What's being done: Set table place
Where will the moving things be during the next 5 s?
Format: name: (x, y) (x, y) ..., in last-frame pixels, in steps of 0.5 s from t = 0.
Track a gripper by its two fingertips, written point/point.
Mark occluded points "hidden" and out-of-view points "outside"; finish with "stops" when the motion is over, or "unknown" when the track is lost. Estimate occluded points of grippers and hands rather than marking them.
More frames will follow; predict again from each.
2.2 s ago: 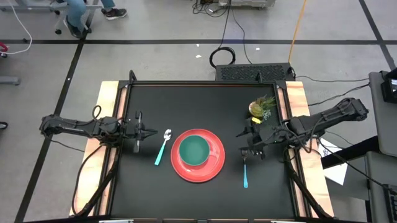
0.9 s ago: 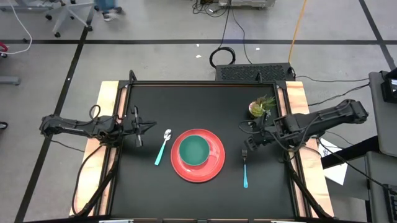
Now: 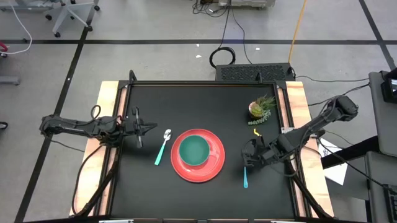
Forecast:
fork with blue handle: (245, 168) (245, 168) (245, 168) (245, 168) (245, 168) (246, 168) (243, 170) (238, 171) (235, 171) (234, 170) (231, 167)
right gripper: (252, 165)/(243, 164) (252, 167)/(239, 165) (251, 167)/(238, 167) (250, 167)/(238, 168) (250, 167)/(239, 168) (249, 166)/(243, 167) (244, 167)/(241, 168) (239, 167)/(236, 168) (236, 166)/(232, 167) (235, 165)/(231, 166) (231, 162)/(228, 163)

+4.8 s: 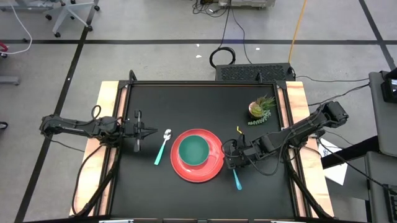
fork with blue handle: (234, 170) (225, 163) (223, 158) (223, 157) (223, 156) (219, 151) (218, 149) (215, 148) (213, 148) stops
right gripper: (235, 165)/(231, 166) (226, 158)/(222, 159) (224, 153)/(220, 154) (224, 152)/(220, 153) (223, 152)/(220, 153) (220, 148)/(216, 149) (219, 146)/(215, 147) (216, 145)/(213, 147) (215, 146)/(211, 147) stops

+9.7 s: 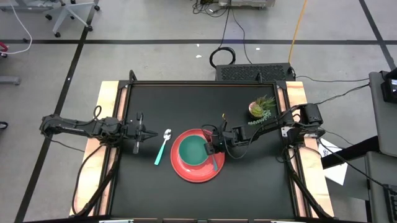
right gripper: (213, 151)/(209, 152) (213, 151)/(209, 152) (213, 151)/(209, 152) (214, 151)/(210, 152) (215, 151)/(209, 152) (216, 151)/(208, 152) (216, 151)/(209, 152) (218, 152)/(210, 154) (220, 154)/(211, 149) (222, 156)/(211, 144) (225, 156)/(213, 140)

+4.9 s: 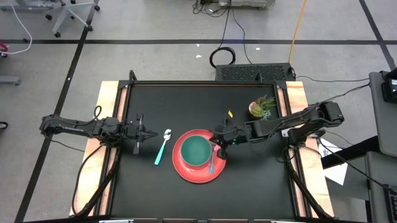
left gripper: (158, 134)/(158, 135) (158, 133)/(158, 134) (158, 132)/(158, 133) (158, 131)/(158, 132) (158, 131)/(158, 132) (158, 130)/(158, 132) (156, 126)/(156, 128) (152, 119)/(152, 123) (150, 114)/(151, 122) (159, 121)/(158, 132) (163, 133)/(152, 144)
right gripper: (224, 158)/(211, 141) (228, 150)/(220, 140) (233, 142)/(229, 138) (237, 136)/(237, 138) (239, 137)/(239, 138) stops

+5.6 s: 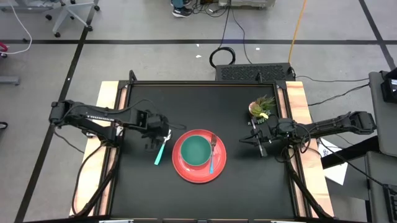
left gripper: (160, 142)/(148, 149) (156, 142)/(147, 150) (158, 141)/(141, 147) (162, 144)/(147, 146) (165, 146)/(150, 146) (166, 148)/(151, 148) (167, 150)/(152, 149) (167, 151)/(153, 150) (165, 151)/(155, 150) stops

